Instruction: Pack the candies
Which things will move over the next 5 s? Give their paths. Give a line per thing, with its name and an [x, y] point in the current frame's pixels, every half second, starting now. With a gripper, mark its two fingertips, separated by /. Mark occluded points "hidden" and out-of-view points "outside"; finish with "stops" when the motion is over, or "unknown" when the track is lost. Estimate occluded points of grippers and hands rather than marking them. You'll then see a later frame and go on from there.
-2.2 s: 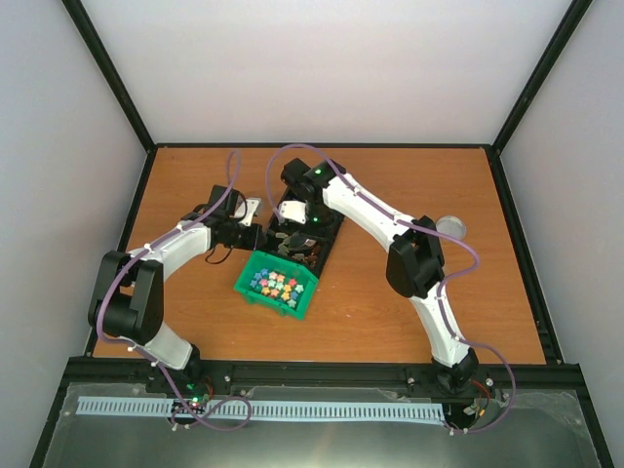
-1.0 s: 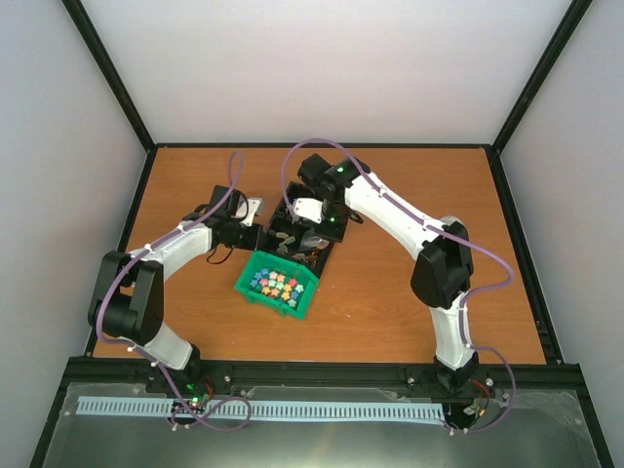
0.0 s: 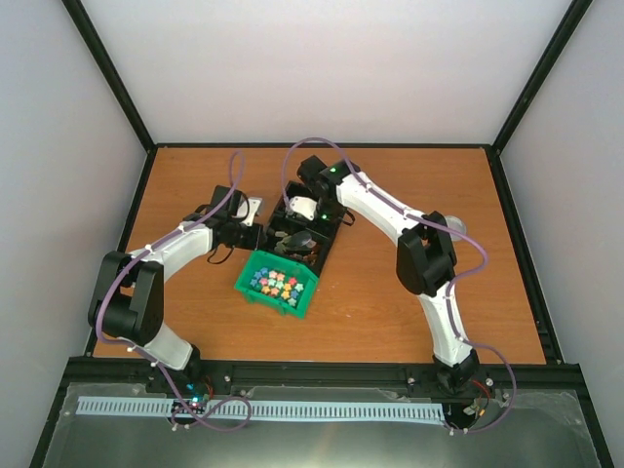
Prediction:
metal scoop: [302, 237] [300, 237] [298, 239] [290, 241] [293, 246] [303, 244] [309, 236] [327, 224] [391, 220] [448, 251] [463, 273]
robot's right gripper: [315, 242]/[316, 240] [311, 243]/[312, 242] [315, 242]/[316, 241] [302, 247]/[303, 246] [306, 253]/[307, 252] [316, 249]/[317, 248] [324, 245]/[325, 243] [341, 228]/[341, 227] [409, 228]/[410, 227] [475, 268]/[476, 267] [485, 287]/[486, 285]

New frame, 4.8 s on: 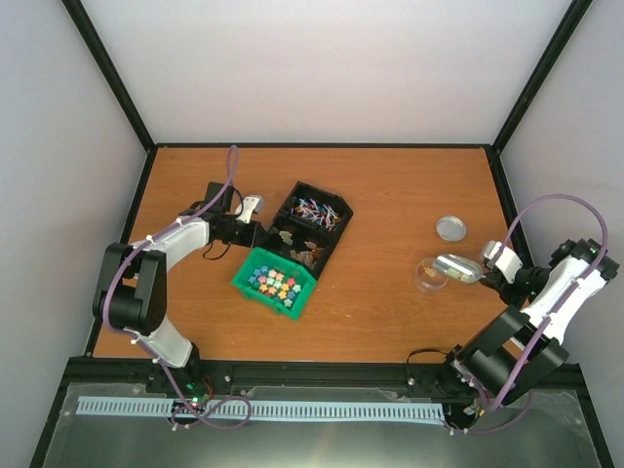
metal scoop: [463, 270] [462, 277] [462, 276] [465, 273] [437, 232] [358, 213] [344, 214] [334, 215] [322, 214] [322, 218] [326, 222]
robot's left gripper: [265, 237]/[267, 238] [266, 238]/[268, 238] [266, 238]/[268, 238] [266, 238]/[268, 238] [264, 242]/[266, 243] [259, 246]/[265, 247] [262, 233]/[269, 235] [274, 232]/[277, 233] [278, 231]/[280, 232] [277, 231]/[279, 231] [273, 229]/[275, 229]
robot's right gripper: [483, 281]/[484, 280] [484, 287]/[485, 286] [483, 283]/[483, 282] [485, 281]/[486, 280] [455, 239]/[456, 238] [371, 218]/[372, 217] [358, 218]/[359, 217] [350, 218]/[350, 217] [331, 217]/[332, 216] [329, 225]/[329, 224] [335, 229]/[336, 228]

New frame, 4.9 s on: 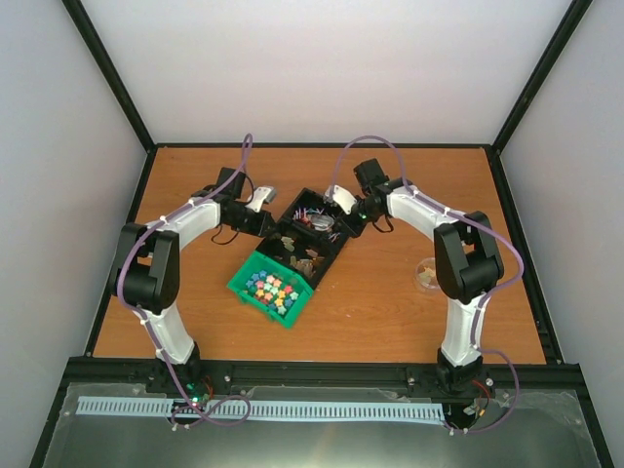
metal scoop: [326, 222] [327, 217] [334, 216] [338, 210] [361, 202] [410, 215] [451, 249] [464, 268] [469, 277] [465, 264] [419, 236]
robot's left gripper: [274, 229]/[276, 229] [273, 228]/[275, 229] [272, 228]/[274, 229] [271, 228]/[273, 228] [267, 229]/[273, 230] [256, 230]/[277, 234] [253, 219]/[277, 226] [253, 219]/[277, 227] [253, 219]/[277, 227] [253, 219]/[277, 227] [255, 224]/[278, 230]
robot's right gripper: [335, 229]/[335, 228] [341, 224]/[342, 223] [347, 224]/[348, 223] [350, 221]/[351, 220] [374, 208]/[375, 207] [428, 225]/[429, 224] [479, 265]/[480, 263] [482, 284]/[483, 283] [489, 286]/[490, 284] [490, 280]/[490, 278] [436, 232]/[436, 230]

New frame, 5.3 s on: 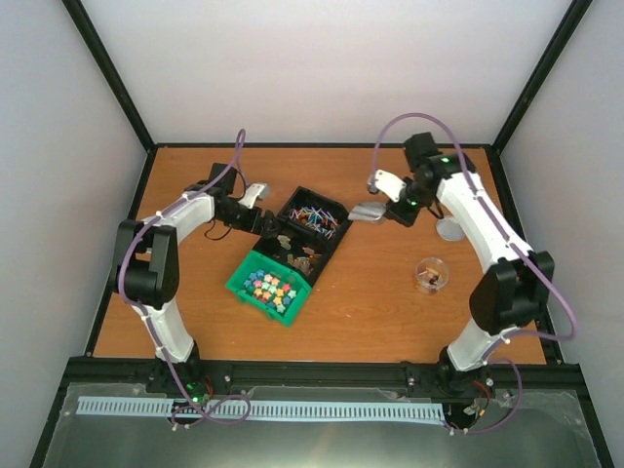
metal scoop: [371, 212] [352, 216] [350, 224] [342, 224] [329, 222] [322, 226] [323, 232] [327, 231] [328, 226] [331, 214] [378, 217]
joined green and black candy bins: [291, 255] [292, 257] [298, 262] [303, 264] [303, 264] [302, 266] stops
robot's left gripper: [260, 224]/[279, 229] [272, 239]/[290, 244] [277, 248]/[295, 254] [280, 246]/[297, 252] [285, 243]/[300, 249] [286, 240]/[300, 247] [284, 240]/[297, 245] [276, 234]/[290, 238] [273, 233]/[290, 237] [270, 225]/[288, 230] [269, 222]/[287, 228]
robot's right gripper: [388, 217]/[389, 215] [365, 216]/[366, 215] [366, 224]/[367, 223] [357, 224]/[358, 223] [344, 223]/[344, 222] [332, 232]/[332, 231] [332, 240]/[333, 239] [340, 238]/[340, 237] [344, 236]/[345, 235] [346, 225]/[346, 223] [391, 216]/[392, 215]

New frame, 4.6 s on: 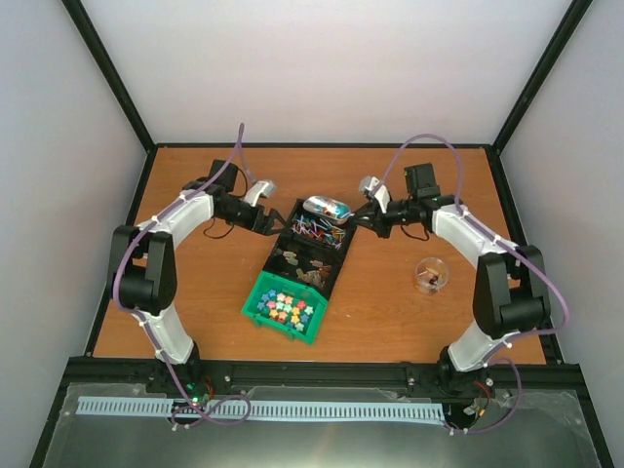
metal scoop: [332, 210] [396, 220] [443, 249] [462, 272] [465, 276] [465, 276] [453, 257] [421, 235] [364, 223] [339, 223] [319, 224]
robot's left gripper: [270, 223]/[288, 229] [269, 223]/[287, 230] [268, 228]/[286, 236] [268, 228]/[286, 235] [268, 227]/[286, 235] [269, 227]/[286, 235] [269, 227]/[286, 234] [267, 227]/[284, 235] [268, 231]/[283, 237] [274, 239]/[287, 244] [282, 240]/[293, 245]
robot's right gripper: [351, 219]/[351, 218] [411, 223]/[412, 221] [468, 266]/[469, 265] [482, 287]/[483, 285] [481, 286]/[482, 285] [483, 287]/[484, 286] [486, 281]/[487, 279] [441, 237]/[442, 235] [375, 224]/[375, 223] [353, 228]/[354, 227] [329, 230]/[330, 229]

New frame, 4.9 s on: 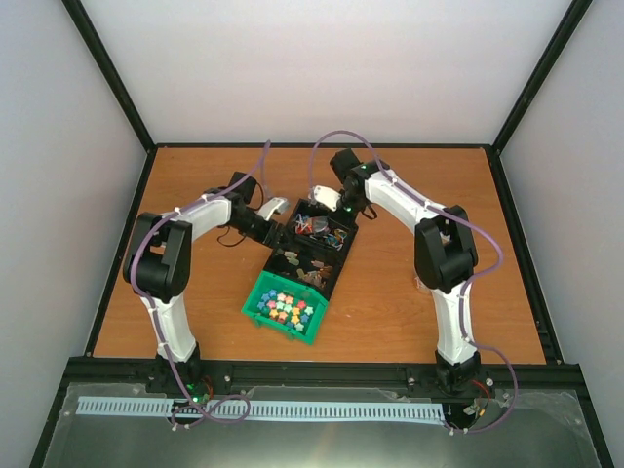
metal scoop: [321, 223] [315, 226] [317, 225] [321, 219] [332, 211] [369, 212] [421, 231] [451, 258] [461, 274] stops
robot's left gripper: [281, 240]/[292, 245] [279, 240]/[290, 244] [273, 237]/[285, 240] [266, 233]/[286, 237] [261, 225]/[282, 230] [260, 227]/[279, 234] [257, 232]/[276, 241] stops
robot's right gripper: [332, 229]/[332, 227] [324, 237]/[325, 236] [332, 230]/[333, 229] [337, 228]/[338, 227] [339, 223]/[340, 222] [394, 217]/[395, 216] [440, 242]/[441, 240] [476, 276]/[477, 275] [481, 289]/[482, 287] stops

